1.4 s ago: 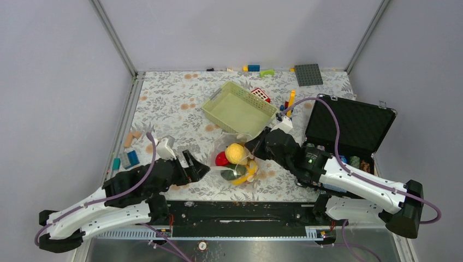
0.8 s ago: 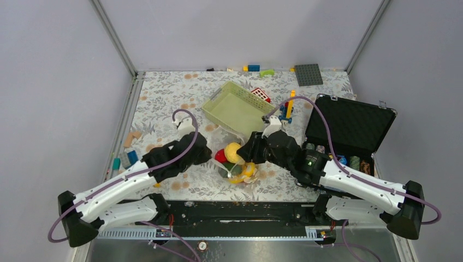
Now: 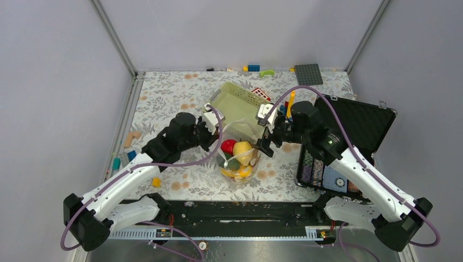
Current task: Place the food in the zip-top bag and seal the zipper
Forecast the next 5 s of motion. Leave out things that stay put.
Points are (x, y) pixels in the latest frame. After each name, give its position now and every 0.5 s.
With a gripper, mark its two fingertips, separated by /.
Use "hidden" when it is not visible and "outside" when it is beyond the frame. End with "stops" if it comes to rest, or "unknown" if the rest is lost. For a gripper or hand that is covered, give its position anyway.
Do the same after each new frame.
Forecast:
robot's left gripper: (221, 134)/(221, 135) (220, 129)/(220, 129) (225, 130)/(225, 130) (229, 132)/(229, 133) (230, 129)/(231, 134) (212, 125)/(224, 143) (209, 148)/(220, 158) (216, 150)/(220, 154) (218, 149)/(218, 149) (216, 150)/(217, 150) (221, 152)/(221, 152)
robot's right gripper: (253, 145)/(260, 122) (267, 135)/(278, 113) (262, 144)/(269, 122) (248, 150)/(247, 128) (249, 144)/(249, 143) (255, 142)/(255, 142) (257, 141)/(257, 141) (257, 141)/(257, 141) (259, 141)/(259, 141) (267, 148)/(274, 135) (256, 156)/(261, 133)

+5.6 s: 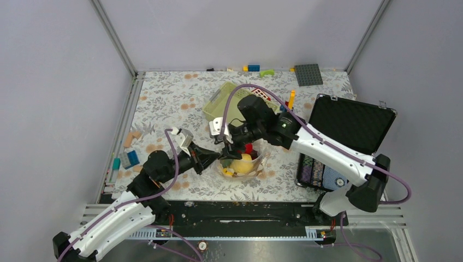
clear zip-top bag of toy food: (242, 156) (242, 156) (242, 156) (242, 157) (243, 157) (242, 159) (240, 161) (237, 163) (235, 163) (245, 156) (249, 158)
robot's left gripper: (220, 153)/(220, 153) (220, 154)/(220, 154) (217, 154)/(217, 154) (217, 155)/(217, 155) (217, 153)/(222, 158) (224, 158)/(225, 158) (218, 158)/(218, 158) (214, 155)/(214, 156) (210, 153)/(211, 154) (204, 149)/(205, 149) (204, 142)/(219, 151)
robot's right gripper: (218, 159)/(215, 144) (215, 157)/(214, 150) (215, 153)/(214, 151) (215, 154)/(214, 151) (216, 157)/(215, 155) (217, 157)/(217, 155) (220, 155)/(220, 153) (228, 152)/(228, 150) (237, 148)/(237, 146) (247, 142)/(247, 140) (251, 145)/(251, 143)

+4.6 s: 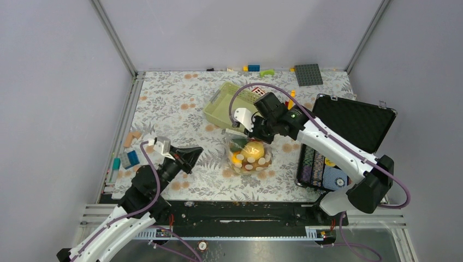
clear zip-top bag of toy food: (249, 153) (249, 160) (249, 167) (248, 167) (245, 167) (240, 167) (233, 166) (221, 156) (206, 144) (192, 135) (182, 135)
robot's left gripper: (202, 147)/(202, 148) (209, 142)/(223, 153) (224, 130)/(233, 153) (238, 144)/(243, 163) (243, 156)/(243, 157) (231, 154)/(231, 154) (225, 156)/(225, 156) (222, 156)/(222, 156) (207, 143)/(207, 143) (166, 126)/(170, 125) (150, 123)/(170, 110)
robot's right gripper: (256, 140)/(257, 138) (250, 147)/(250, 145) (250, 152)/(250, 150) (248, 151)/(247, 149) (247, 153)/(247, 150) (248, 147)/(247, 145) (255, 143)/(255, 141) (260, 141)/(260, 139) (265, 145)/(275, 124) (274, 129)/(295, 118) (283, 131)/(306, 128)

